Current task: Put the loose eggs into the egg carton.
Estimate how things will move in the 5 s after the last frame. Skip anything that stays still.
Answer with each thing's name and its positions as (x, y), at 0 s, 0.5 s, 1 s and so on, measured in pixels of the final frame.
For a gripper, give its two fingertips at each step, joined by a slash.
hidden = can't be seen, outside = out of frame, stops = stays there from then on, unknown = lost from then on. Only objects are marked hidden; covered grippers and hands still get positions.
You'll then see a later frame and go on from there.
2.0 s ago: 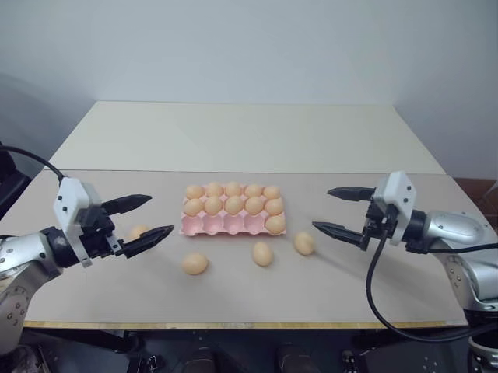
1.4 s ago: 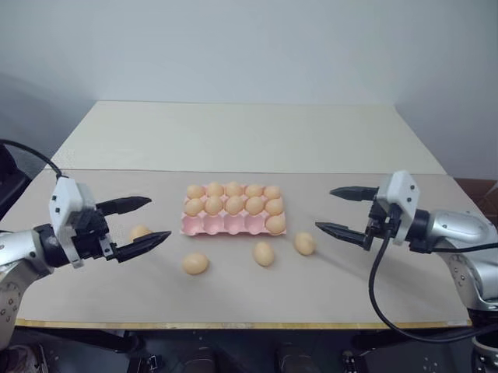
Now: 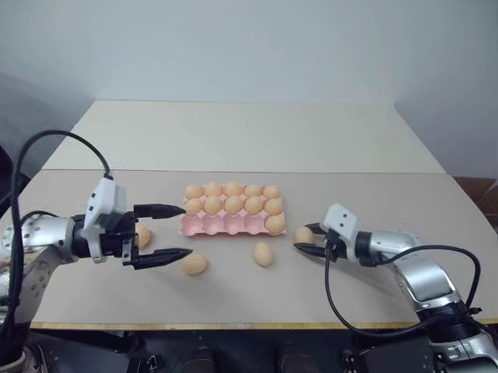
brown egg: (304, 238) (280, 226) (255, 222) stops
brown egg: (263, 254) (263, 254) (263, 254) (263, 254) (263, 254) (263, 254) (263, 254) (263, 254) (261, 255) (262, 255) (242, 228)
left gripper: (186, 211)/(193, 250) (175, 195)/(188, 232) (168, 193)/(183, 227) (144, 222)/(155, 259) (141, 222)/(151, 260) (160, 224)/(166, 263) (160, 226)/(166, 264) (160, 227)/(167, 266) (160, 227)/(167, 266) (158, 228)/(165, 267) (157, 217)/(168, 254)
right gripper: (303, 226)/(293, 245) (279, 210)/(269, 234) (260, 202)/(249, 231) (321, 210)/(314, 247) (319, 221)/(317, 260) (258, 239)/(261, 276) (251, 240)/(252, 270) (246, 234)/(244, 266) (252, 237)/(253, 272) (256, 242)/(258, 274) (238, 216)/(235, 243)

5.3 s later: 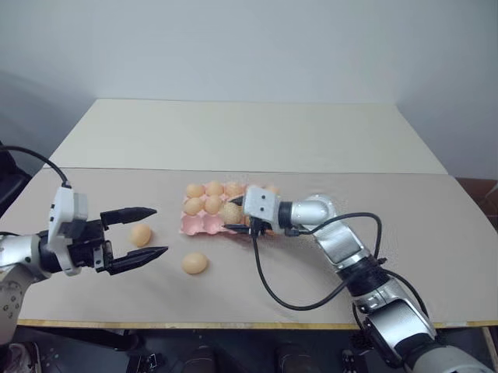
brown egg: (195, 263) (195, 263) (195, 263) (195, 263) (195, 263) (195, 263) (195, 227) (209, 222) stops
left gripper: (157, 211)/(169, 248) (156, 215)/(168, 252) (151, 221)/(162, 258) (160, 231)/(168, 270) (187, 242)/(191, 279) (206, 253)/(207, 273) (207, 217)/(212, 234) (214, 199)/(225, 223) (176, 189)/(192, 220) (150, 205)/(164, 241) (129, 207)/(148, 235)
right gripper: (229, 201)/(223, 226) (265, 202)/(256, 232) (308, 206)/(300, 243) (326, 210)/(320, 249) (319, 216)/(316, 256) (315, 222)/(314, 263) (308, 204)/(301, 243) (308, 196)/(298, 234) (308, 196)/(299, 233) (316, 207)/(311, 247) (320, 213)/(317, 253)

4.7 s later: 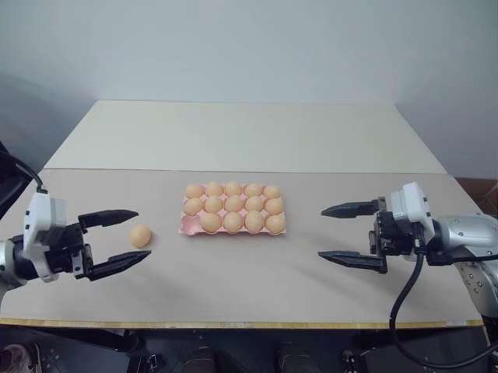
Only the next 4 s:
brown egg: (139, 236) (139, 236) (141, 235) (140, 235) (154, 228) (176, 217) (189, 219) stops
left gripper: (138, 214)/(152, 252) (120, 200)/(146, 221) (142, 219)/(165, 233) (147, 224)/(162, 233) (164, 217)/(175, 227) (188, 205)/(197, 220) (195, 197)/(205, 221) (158, 205)/(171, 233) (132, 219)/(146, 250)
right gripper: (321, 213)/(317, 253) (320, 213)/(316, 253) (317, 211)/(314, 253) (317, 210)/(313, 251) (318, 211)/(312, 252) (318, 212)/(312, 253) (319, 210)/(312, 251) (318, 205)/(311, 245) (317, 201)/(310, 242)

